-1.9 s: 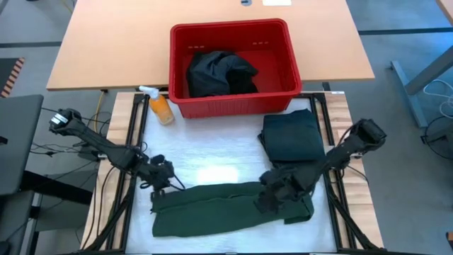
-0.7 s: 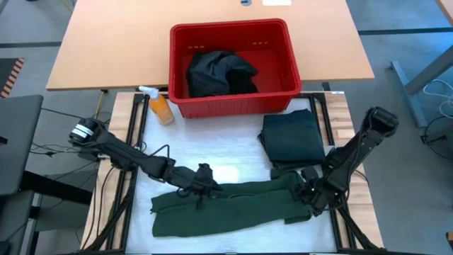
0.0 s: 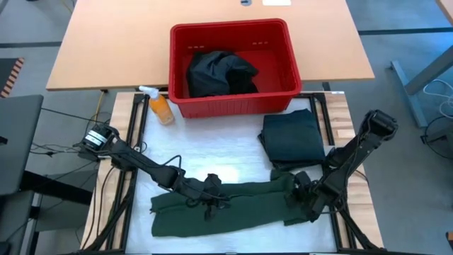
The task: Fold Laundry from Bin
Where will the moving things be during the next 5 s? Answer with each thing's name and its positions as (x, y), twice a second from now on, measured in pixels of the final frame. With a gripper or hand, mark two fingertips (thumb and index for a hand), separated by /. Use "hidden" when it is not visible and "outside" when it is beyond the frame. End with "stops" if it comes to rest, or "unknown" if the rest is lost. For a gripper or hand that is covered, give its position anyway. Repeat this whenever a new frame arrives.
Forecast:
dark green polo shirt: (234, 206) (236, 203) (246, 198) (237, 199) (232, 201) (230, 203) (228, 206) (228, 207) stops
left gripper: (231, 200)/(229, 205) (234, 200)/(232, 205) (258, 190)/(257, 194) (228, 181)/(223, 184) (216, 175)/(211, 179) (217, 172)/(214, 177) (218, 169)/(217, 176) (210, 187)/(207, 191) (204, 200)/(201, 202) (197, 207)/(195, 210) (196, 204)/(191, 212)
right gripper: (288, 196)/(290, 200) (294, 183)/(297, 187) (282, 182)/(284, 186) (264, 188)/(266, 192) (255, 191)/(258, 195) (254, 191)/(258, 195) (252, 191)/(258, 196) (250, 184)/(255, 188) (249, 181)/(253, 184) stops

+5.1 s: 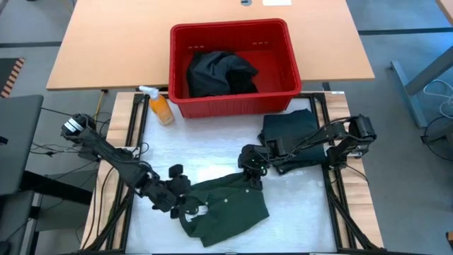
left gripper: (196, 202)/(191, 211) (202, 206)/(197, 215) (200, 209)/(197, 213) (196, 216)/(193, 221) (196, 211)/(191, 220) (206, 193)/(200, 199) (208, 195)/(203, 201) stops
right gripper: (245, 180)/(250, 183) (246, 185)/(251, 188) (245, 185)/(249, 188) (243, 180)/(247, 183) (242, 177)/(246, 180) (242, 179)/(246, 182) (238, 180)/(243, 183) (233, 182)/(239, 184) (230, 180)/(237, 183) (229, 168)/(238, 172) (230, 170)/(238, 174)

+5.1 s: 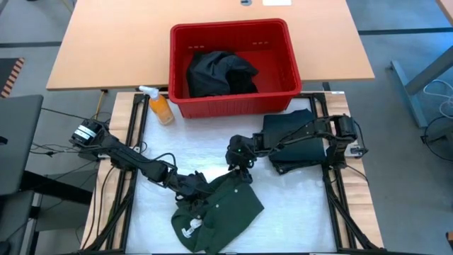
dark green polo shirt: (217, 212) (217, 212) (216, 209) (214, 203) (212, 198) (212, 198) (211, 197) (218, 187) (252, 150) (283, 136) (293, 131)
left gripper: (209, 198)/(205, 202) (209, 198)/(205, 202) (207, 195)/(204, 199) (205, 190)/(201, 194) (202, 186)/(199, 190) (199, 182)/(193, 188) (192, 177)/(185, 185) (188, 174)/(184, 182) (185, 159)/(187, 165) (186, 155)/(188, 162) (189, 151)/(192, 156)
right gripper: (231, 171)/(238, 176) (232, 175)/(236, 178) (231, 172)/(235, 175) (230, 166)/(233, 168) (230, 160)/(233, 163) (234, 165)/(239, 171) (237, 174)/(240, 178) (242, 164)/(244, 167) (265, 135)/(266, 138) (298, 122)/(298, 126) (316, 115)/(316, 118)

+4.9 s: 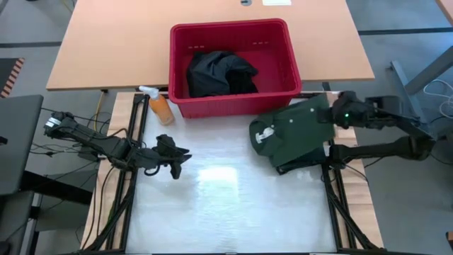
navy garment with drawstrings: (217, 73) (217, 73) (217, 73) (217, 73) (217, 73) (217, 73) (217, 73) (217, 73) (218, 72) (233, 64) (246, 107)
left gripper: (189, 151)/(192, 156) (190, 152)/(193, 156) (191, 154)/(193, 159) (191, 160)/(193, 165) (190, 160)/(191, 166) (194, 142)/(196, 152) (198, 124)/(200, 138) (197, 119)/(201, 135) (197, 118)/(202, 135) (200, 124)/(202, 143) (197, 153)/(197, 162)
right gripper: (316, 115)/(317, 118) (312, 114)/(313, 118) (311, 111)/(312, 124) (305, 116)/(307, 128) (288, 116)/(290, 128) (268, 95)/(271, 107) (248, 74)/(251, 85) (236, 69)/(241, 77) (231, 64)/(234, 68) (245, 40)/(246, 44) (250, 104)/(251, 109)
hand on the right: outside outside outside outside outside outside (268, 249)/(282, 234) (261, 224)/(272, 207) (254, 212)/(266, 195) outside outside

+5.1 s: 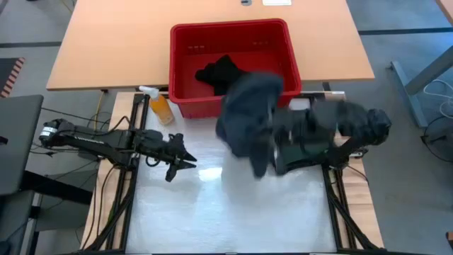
navy garment with drawstrings: (248, 118) (241, 207) (247, 197) (249, 190) (250, 189) (249, 188) (249, 188) (248, 188) (236, 180) (224, 173) (213, 165)
left gripper: (197, 160)/(196, 166) (198, 170)/(197, 177) (203, 170)/(202, 177) (222, 188)/(218, 197) (241, 206)/(236, 212) (243, 217)/(238, 223) (241, 228)/(237, 232) (239, 238)/(236, 241) (217, 215)/(214, 218) (195, 193)/(192, 196) (175, 173)/(173, 176)
right gripper: (251, 122)/(251, 126) (251, 158)/(252, 161) (253, 150)/(256, 154) (260, 139)/(267, 145) (275, 148)/(280, 159) (278, 165)/(282, 178) (278, 185)/(281, 199) (277, 205)/(280, 219) (266, 191)/(269, 203) (255, 176)/(258, 188) (243, 165)/(245, 175)

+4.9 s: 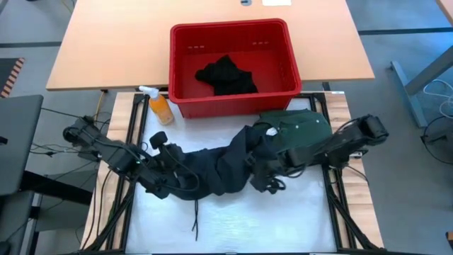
navy garment with drawstrings: (214, 166) (209, 162) (207, 160) (208, 164) (208, 165) (205, 162) (202, 162) (200, 161) (200, 160) (198, 159) (196, 158)
left gripper: (177, 175)/(175, 178) (168, 166)/(166, 169) (160, 162)/(159, 164) (155, 163)/(153, 166) (154, 162)/(152, 165) (159, 157)/(157, 160) (158, 154)/(157, 157) (156, 151)/(154, 154) stops
right gripper: (246, 164)/(248, 176) (230, 167)/(232, 175) (229, 164)/(230, 170) (249, 153)/(250, 158) (255, 143)/(256, 147) (240, 134)/(242, 137) (243, 138)/(250, 143) (250, 155)/(255, 162) (244, 161)/(247, 168) (240, 158)/(242, 163) (236, 154)/(238, 158)

